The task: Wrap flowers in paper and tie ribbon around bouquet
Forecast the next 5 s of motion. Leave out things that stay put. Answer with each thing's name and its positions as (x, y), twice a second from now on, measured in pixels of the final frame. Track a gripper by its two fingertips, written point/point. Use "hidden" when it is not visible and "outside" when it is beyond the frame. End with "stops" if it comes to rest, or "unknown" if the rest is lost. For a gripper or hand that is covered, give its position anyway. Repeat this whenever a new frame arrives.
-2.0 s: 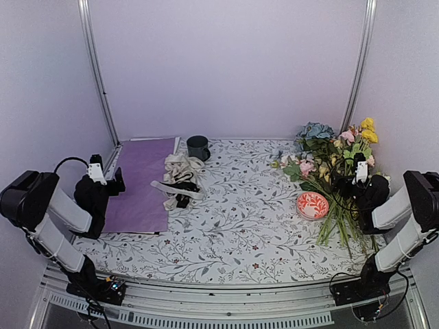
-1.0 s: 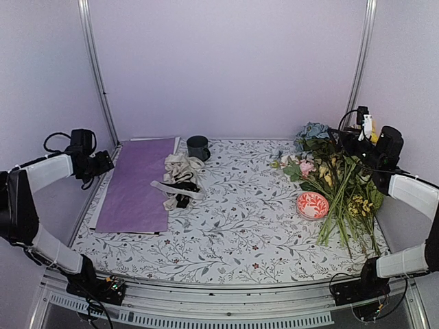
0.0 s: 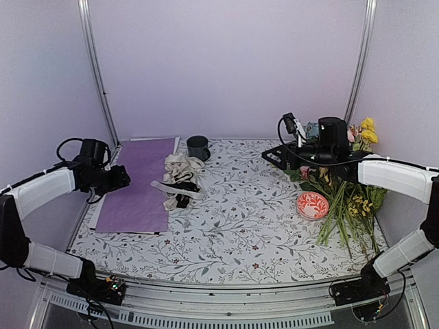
pink and purple wrapping paper: (139, 184) (139, 184) (139, 184) (138, 183) (136, 183) (136, 183) (136, 183) (134, 182) (119, 174) (104, 166) (94, 122)
robot's left gripper: (113, 187)/(130, 180) (149, 228)/(174, 233) (149, 222)/(169, 228) (156, 226)/(156, 226) (149, 216)/(149, 216) (138, 219)/(160, 227) (139, 218)/(163, 220) (144, 216)/(153, 216) (146, 217)/(146, 217) (86, 153)/(86, 153) (62, 74)/(62, 74)
robot's right gripper: (262, 155)/(272, 152) (234, 180)/(246, 177) (235, 182)/(247, 178) (235, 181)/(247, 177) (235, 180)/(247, 176) (220, 190)/(231, 188) (220, 191)/(231, 188) (218, 187)/(229, 184) (218, 188)/(230, 185) (219, 188)/(230, 184) (220, 184)/(231, 179)

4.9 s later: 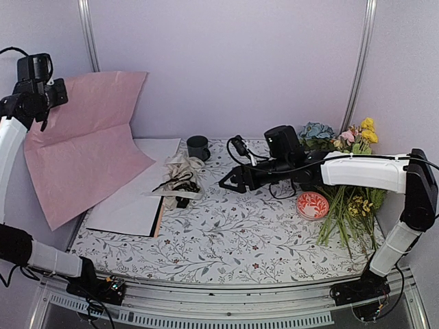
pink and purple wrapping paper: (86, 141) (116, 69) (201, 56) (217, 109) (214, 145) (221, 140) (220, 141) (223, 142) (242, 132) (272, 114) (282, 104)
robot's left gripper: (55, 93)/(55, 93) (112, 36)/(112, 36) (148, 23)/(148, 23) (160, 114)/(160, 114) (153, 116)/(153, 116) (153, 101)/(153, 101) (158, 101)/(159, 101) (161, 103)/(162, 103) (133, 106)/(152, 111) (168, 150)/(181, 155) (194, 189)/(202, 191)
robot's right gripper: (220, 185)/(231, 181) (222, 172)/(233, 166) (283, 117)/(298, 115) (309, 113)/(327, 113) (297, 131)/(310, 129) (305, 82)/(313, 63) (229, 106)/(246, 82) (239, 108)/(240, 106) (274, 68)/(274, 68) (332, 61)/(333, 61) (336, 55)/(336, 55)

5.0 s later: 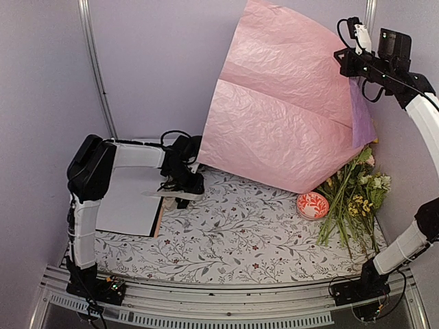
pink and purple wrapping paper: (283, 103) (280, 94) (241, 89) (204, 87) (199, 95) (257, 117) (253, 122) (241, 148) (235, 193) (234, 216) (230, 220)
stack of paper sheets: (134, 186) (130, 187) (124, 186) stops
cream and black ribbons: (180, 182) (170, 182) (165, 182) stops
robot's left gripper: (195, 189)/(202, 192) (166, 188)/(171, 188) (159, 186)/(166, 185) (157, 160)/(174, 173) (170, 172)/(179, 200) (184, 177)/(189, 210) (180, 174)/(180, 174) (157, 152)/(157, 152) (153, 140)/(153, 140) (159, 183)/(159, 183) (158, 189)/(159, 189)
robot's right gripper: (336, 54)/(336, 54) (329, 49)/(330, 49) (284, 42)/(284, 42) (269, 34)/(269, 34) (287, 31)/(287, 31) (298, 25)/(298, 24) (304, 39)/(305, 39) (298, 94)/(298, 94) (284, 135)/(285, 135) (273, 168)/(274, 168) (278, 172)/(278, 172)

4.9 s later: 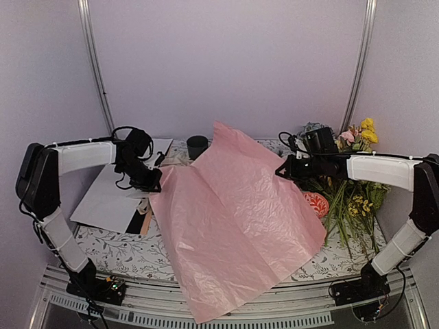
pink and purple wrapping paper: (230, 219) (232, 221) (228, 229) stops
pink rose stem with bud: (350, 171) (350, 171) (350, 171) (350, 171) (350, 171) (350, 171) (350, 171) (352, 163) (357, 130) (287, 133) (231, 192)
robot's left gripper: (159, 190)/(160, 191) (142, 182)/(160, 185) (129, 166)/(150, 171) (148, 173)/(169, 179) (168, 187)/(186, 193) (172, 190)/(189, 196) (171, 190)/(189, 196) (172, 190)/(189, 197) (173, 186)/(190, 193) (173, 182)/(191, 187) (170, 192)/(188, 197)
robot's right gripper: (277, 172)/(278, 172) (280, 169)/(289, 172) (324, 143)/(335, 148) (344, 161)/(348, 163) (341, 159)/(345, 161) (343, 160)/(349, 163) (343, 167)/(350, 169) (351, 162)/(353, 162) (365, 118)/(367, 119) (310, 103)/(311, 104) (229, 185)/(230, 186)

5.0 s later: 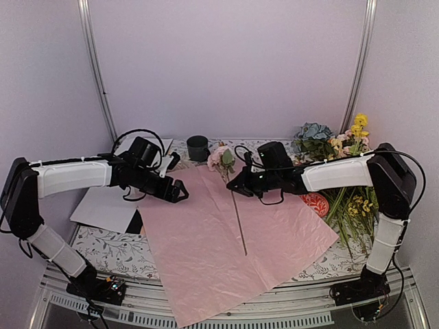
yellow flower stem: (350, 167) (350, 167) (350, 167) (350, 167) (350, 167) (349, 168) (348, 169) (352, 164) (364, 137) (367, 113) (359, 120)
pink peony stem: (348, 177) (348, 177) (348, 177) (348, 177) (348, 177) (348, 177) (348, 177) (352, 170) (363, 135) (366, 105) (359, 112)
robot's left gripper: (170, 191)/(188, 196) (169, 192)/(187, 198) (170, 192)/(188, 198) (172, 182)/(190, 188) (179, 166)/(196, 174) (178, 172)/(195, 180) (178, 173)/(195, 181) (178, 173)/(195, 181) (177, 172)/(194, 181) (180, 171)/(196, 179) (181, 171)/(197, 179)
robot's right gripper: (229, 185)/(230, 185) (227, 181)/(228, 182) (271, 142)/(281, 146) (360, 152)/(367, 158) (354, 157)/(361, 162) (349, 160)/(356, 164) (347, 155)/(356, 159) (351, 163)/(352, 163) (369, 124)/(371, 125) (376, 87)/(377, 87) (360, 112)/(362, 113)

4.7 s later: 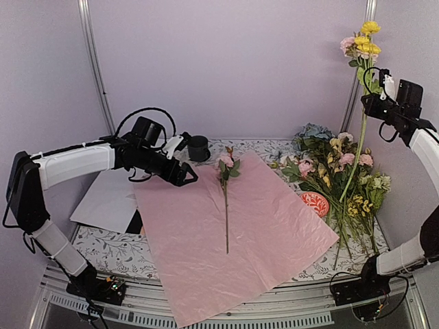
yellow flower stem: (364, 108) (354, 131) (344, 154) (337, 171) (337, 171) (345, 147) (352, 84) (284, 96) (234, 113) (218, 132) (217, 180)
pink peony stem: (364, 98) (355, 125) (347, 151) (341, 171) stops
robot's left gripper: (181, 171)/(196, 179) (181, 171)/(197, 179) (181, 171)/(196, 179) (181, 172)/(196, 181) (181, 173)/(196, 182) (180, 174)/(196, 182) (195, 155)/(207, 168) (239, 132)/(250, 148) (233, 127)/(248, 134) (230, 139)/(230, 139) (225, 180)/(225, 180)
robot's right gripper: (363, 98)/(365, 98) (351, 134)/(354, 135) (346, 146)/(352, 149) (337, 131)/(349, 136) (338, 137)/(339, 138) (347, 114)/(347, 114) (360, 46)/(361, 46) (286, 67)/(287, 67) (232, 95)/(232, 95) (239, 89)/(243, 102) (316, 112)/(332, 122)

